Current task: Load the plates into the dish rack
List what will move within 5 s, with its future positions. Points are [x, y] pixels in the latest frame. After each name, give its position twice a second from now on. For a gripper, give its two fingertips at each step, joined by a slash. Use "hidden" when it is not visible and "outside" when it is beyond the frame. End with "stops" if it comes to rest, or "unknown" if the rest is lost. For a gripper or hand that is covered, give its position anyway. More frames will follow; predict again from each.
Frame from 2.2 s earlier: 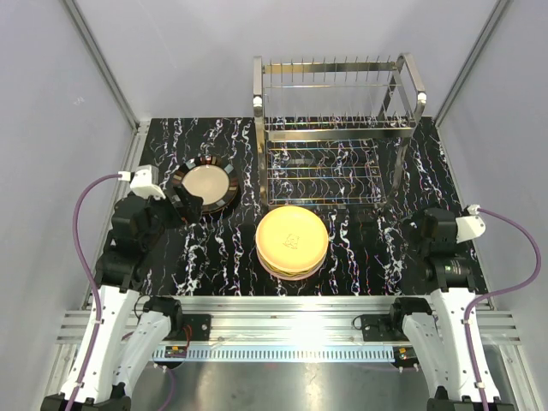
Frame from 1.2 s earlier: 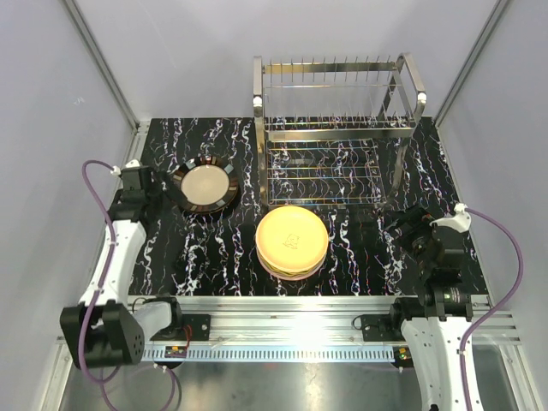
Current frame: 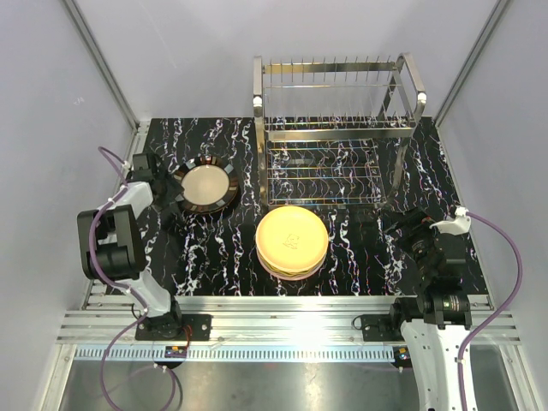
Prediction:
cream plate with dark striped rim: [205, 184] [204, 185] [202, 186] [200, 187] [193, 188] [193, 186] [195, 182] stops
robot's left gripper: [168, 204]/[181, 193] [175, 198]/[179, 195] [174, 199]/[177, 196] [169, 200]/[171, 198] [161, 193]/[162, 192] [169, 181]/[169, 181] [169, 182]/[170, 182] [170, 180]/[171, 180] stops
robot's right gripper: [384, 211]/[404, 224] [384, 211]/[404, 224] [384, 211]/[404, 224] [382, 212]/[402, 224] [374, 210]/[396, 216] [360, 199]/[380, 195] [276, 225]/[297, 204] [219, 225]/[239, 200] [196, 217]/[214, 193] [190, 216]/[203, 196] [196, 205]/[198, 202]

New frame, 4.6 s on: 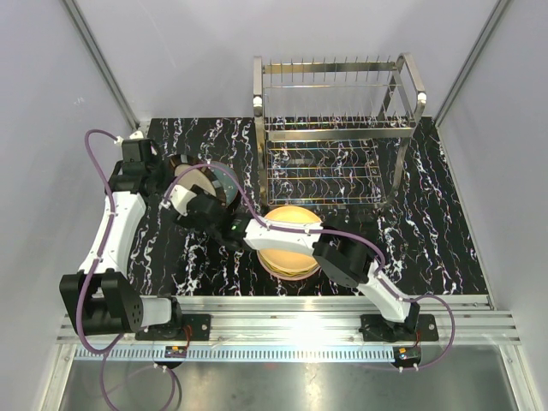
cream plate with dark striped rim: [196, 182] [197, 183] [199, 184] [200, 182] [201, 179] [200, 170] [196, 146] [196, 110] [219, 70] [275, 46] [299, 49]
robot's left gripper: [173, 180]/[174, 180] [175, 179]/[175, 179] [172, 178]/[178, 174] [157, 173]/[180, 158] [132, 175]/[158, 156] [121, 178]/[148, 157] [130, 178]/[157, 159] [139, 178]/[165, 160] [143, 178]/[170, 160] [148, 177]/[175, 161] [151, 177]/[178, 161]
robot's right gripper: [191, 215]/[202, 198] [197, 204]/[197, 204] [198, 204]/[198, 204] [198, 204]/[198, 204] [197, 202]/[197, 202] [202, 193]/[202, 193] [201, 170]/[201, 170] [203, 138]/[203, 138] [215, 94]/[215, 94] [284, 58]/[284, 58] [291, 65]/[291, 65]

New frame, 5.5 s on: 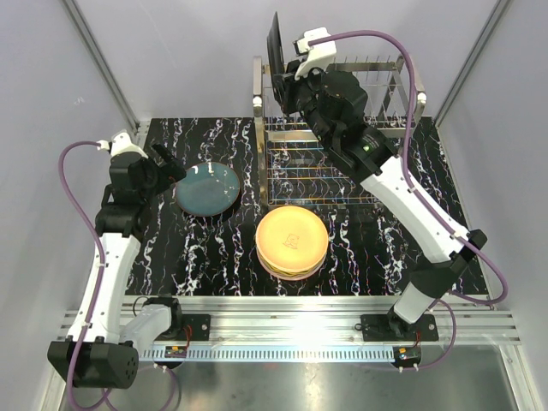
cream plate with dark striped rim: [277, 62] [274, 53] [270, 70] [278, 70] [279, 71] [275, 72] [271, 72] stops
robot's left gripper: [153, 177]/[180, 162] [154, 177]/[181, 162] [155, 177]/[181, 162] [156, 177]/[183, 162] [156, 177]/[183, 162] [157, 177]/[183, 162] [157, 177]/[184, 162] [158, 177]/[185, 162] [161, 178]/[187, 163] [161, 187]/[183, 169] [172, 210]/[187, 189]
robot's right gripper: [278, 75]/[278, 75] [275, 62]/[275, 62] [269, 79]/[269, 79] [280, 82]/[280, 82] [280, 80]/[284, 79] [278, 73]/[286, 72] [274, 73]/[286, 72] [272, 74]/[287, 71] [273, 79]/[290, 75] [298, 85]/[317, 81] [313, 115]/[331, 108]

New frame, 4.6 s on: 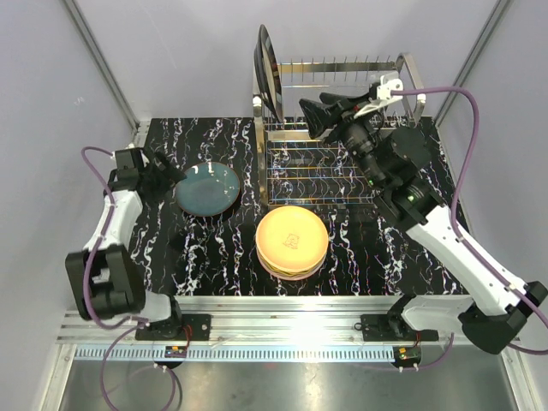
robot's left gripper: [165, 195]/[184, 176] [176, 213]/[191, 192] [181, 209]/[192, 192] [189, 204]/[190, 202] [183, 195]/[184, 194] [178, 194]/[178, 194] [178, 195]/[178, 195] [182, 190]/[182, 190] [184, 189]/[184, 189] [184, 188]/[184, 188] [186, 184]/[186, 184]
robot's right gripper: [303, 99]/[321, 93] [314, 118]/[333, 111] [319, 125]/[339, 117] [326, 132]/[343, 125] [318, 158]/[332, 150] [267, 210]/[278, 199] [225, 241]/[236, 227] [202, 225]/[212, 210] [204, 221]/[214, 206] [210, 214]/[220, 201] [213, 209]/[217, 203]

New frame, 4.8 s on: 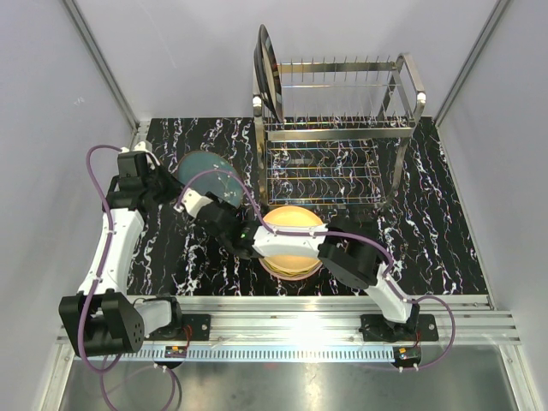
teal plate: [210, 180] [210, 187] [210, 194] [207, 214] [208, 214] [196, 221] [216, 215] [243, 191] [281, 122] [299, 78] [307, 49]
robot's left gripper: [185, 187]/[185, 187] [186, 185]/[187, 184] [185, 187]/[192, 182] [177, 180]/[196, 169] [159, 178]/[183, 162] [157, 180]/[180, 165] stops
robot's right gripper: [212, 211]/[220, 201] [213, 210]/[216, 205] [209, 217]/[209, 217] [207, 237]/[207, 237] [211, 238]/[211, 238] [204, 242]/[204, 242] [226, 249]/[226, 249] [260, 224]/[260, 224] [285, 160]/[285, 160] [316, 100]/[316, 100] [306, 73]/[306, 73]

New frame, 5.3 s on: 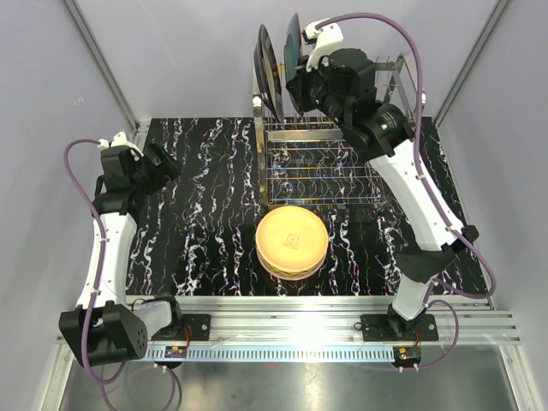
teal plate: [294, 64] [291, 59] [288, 55] [285, 66] [285, 69] [286, 70] [286, 72] [282, 74] stops
robot's right gripper: [291, 83]/[291, 83] [287, 78]/[287, 78] [284, 73]/[284, 73] [281, 84]/[281, 84] [281, 85]/[281, 85] [284, 88]/[284, 88] [282, 86]/[286, 85] [279, 79]/[286, 77] [277, 76]/[291, 72] [288, 83]/[304, 78] [324, 143]/[338, 134]

